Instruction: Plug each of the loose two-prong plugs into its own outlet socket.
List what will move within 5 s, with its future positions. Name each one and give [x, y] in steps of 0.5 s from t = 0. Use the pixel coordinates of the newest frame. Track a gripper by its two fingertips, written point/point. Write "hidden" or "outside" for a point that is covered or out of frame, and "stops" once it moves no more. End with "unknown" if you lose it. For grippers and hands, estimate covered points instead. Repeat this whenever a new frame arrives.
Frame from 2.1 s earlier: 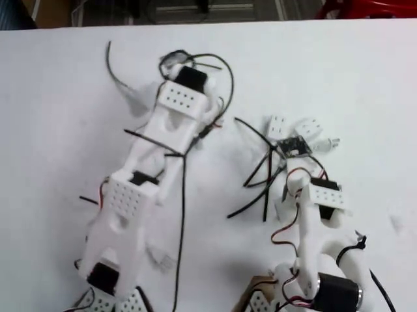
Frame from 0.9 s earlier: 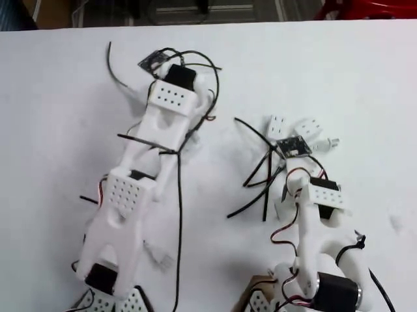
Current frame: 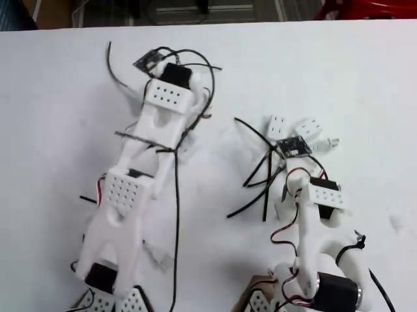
white two-prong plug with black cord: [178, 136] [175, 141] [174, 140] [174, 139] [181, 136] [181, 136] [176, 139] [171, 142] [139, 112] [147, 82] [147, 87]
white outlet socket with black cord: [182, 148] [180, 150] [179, 150] [179, 150] [184, 146] [183, 145] [177, 148] [171, 151] [137, 117] [149, 86] [149, 85]
left gripper: [173, 132]/[184, 136] [171, 138]/[181, 142] [170, 136]/[180, 141] [171, 134]/[180, 140] [179, 132]/[186, 140] [181, 134]/[188, 144] [177, 138]/[185, 149] [173, 143]/[182, 154] [136, 107]/[145, 116] [141, 75]/[149, 84] [143, 82]/[154, 90]

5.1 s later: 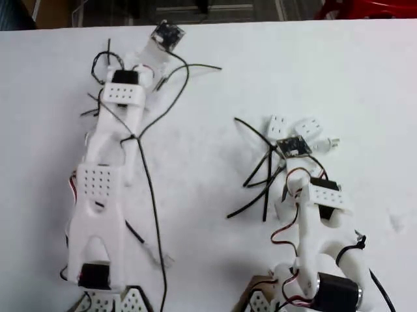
white outlet socket with black cord: [149, 84] [158, 82] stops
left gripper: [144, 83]/[155, 91] [139, 81]/[159, 90] [119, 74]/[133, 80] [114, 109]/[126, 114] [119, 172]/[131, 178] [133, 204]/[143, 209] [136, 209]/[146, 214] stops
right gripper: [281, 213]/[292, 216] [281, 213]/[292, 216] [281, 213]/[292, 216] [281, 213]/[292, 216] [281, 213]/[292, 216] [281, 213]/[291, 215] [295, 176]/[307, 179] [301, 134]/[318, 139] [298, 120]/[321, 129] [298, 121]/[319, 133] [300, 112]/[315, 123]

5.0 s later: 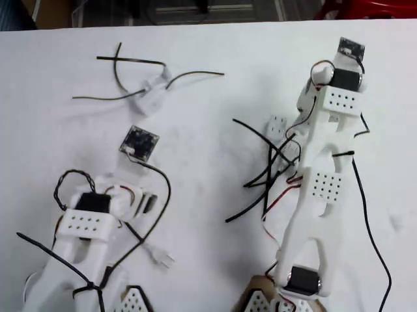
white outlet socket with black cord: [305, 123] [292, 108] [254, 127] [218, 148] [211, 154] stops
white outlet socket with black cord: [304, 172] [302, 174] hidden hidden [298, 187] stops
left gripper: [136, 209]/[146, 214] [136, 209]/[146, 213] [130, 205]/[141, 209] [109, 191]/[121, 190] [109, 189]/[121, 189] [109, 189]/[121, 189] [109, 190]/[121, 190] [109, 192]/[122, 192] [100, 211]/[108, 218] [116, 233]/[115, 246] [141, 247]/[134, 264]
right gripper: [300, 112]/[315, 123] [287, 95]/[304, 104] [248, 113]/[266, 119] [210, 137]/[229, 139] [199, 147]/[224, 146] [236, 91]/[261, 93] [263, 117]/[285, 122] [284, 169]/[302, 175] [281, 200]/[296, 204] [278, 210]/[291, 214] [278, 211]/[291, 214]

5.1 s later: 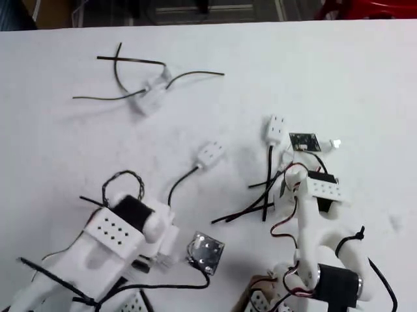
white two-prong plug with black cord: [158, 256] [158, 256] [164, 253] [166, 253] [165, 252] [168, 248] [161, 202] [151, 145] [145, 112] [147, 115] [149, 118]
left gripper: [146, 250]/[137, 268] [153, 242]/[143, 263] [156, 244]/[147, 267] [156, 240]/[151, 262] [164, 239]/[160, 262] [164, 240]/[162, 254] [155, 199]/[159, 207] [145, 148]/[155, 151] [140, 119]/[155, 118] [145, 122]/[160, 119] [149, 125]/[165, 121]
right gripper: [278, 211]/[291, 214] [278, 211]/[291, 214] [278, 211]/[291, 214] [278, 211]/[291, 214] [278, 211]/[291, 214] [278, 211]/[291, 214] [278, 211]/[291, 214] [278, 211]/[291, 214] [274, 201]/[287, 203] [265, 175]/[279, 175] [256, 149]/[271, 147]

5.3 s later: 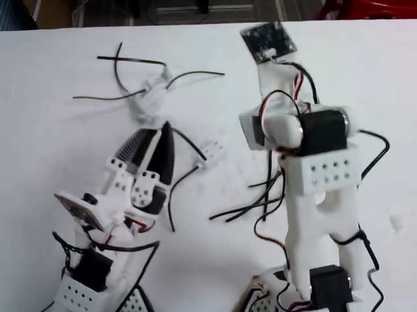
white two-prong plug with black cord: [150, 120] [177, 135] hidden [179, 129] hidden [182, 108] hidden [187, 120] [189, 119] [186, 115] [180, 110]
left gripper: [151, 127]/[168, 122] [173, 135]/[188, 135] [166, 135]/[180, 136] [168, 133]/[181, 134] [169, 124]/[180, 127] [169, 123]/[180, 126] [172, 127]/[183, 130] [178, 126]/[187, 130] [180, 126]/[188, 130] [174, 122]/[183, 126] [169, 114]/[179, 117]
right gripper: [251, 133]/[266, 131] [199, 120]/[214, 111] [164, 155]/[181, 137] [158, 169]/[183, 136] [172, 137]/[192, 115] [163, 160]/[168, 121] [167, 138]/[186, 112] [177, 113]/[194, 106] [191, 106]/[204, 99] [227, 106]/[243, 93] [293, 124]/[306, 119]

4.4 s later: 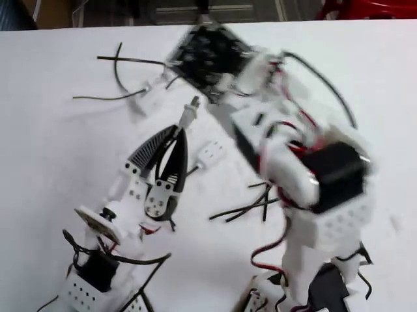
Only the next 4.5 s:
white two-prong plug with black cord: [188, 116] [177, 109] [189, 111] [200, 114] [192, 118] [194, 122] [198, 126] [196, 129] [195, 132] [194, 135]
left gripper: [176, 125]/[184, 129] [166, 113]/[175, 116] [183, 118]/[193, 119] [199, 123]/[210, 122] [200, 125]/[206, 117] [204, 126]/[208, 117] [207, 129]/[211, 120] [206, 130]/[209, 121] [204, 133]/[208, 123] [203, 135]/[207, 126]
right gripper: [210, 104]/[227, 89] [293, 115]/[306, 109] [294, 160]/[306, 160] [294, 205]/[305, 211] [295, 213]/[305, 217] stops

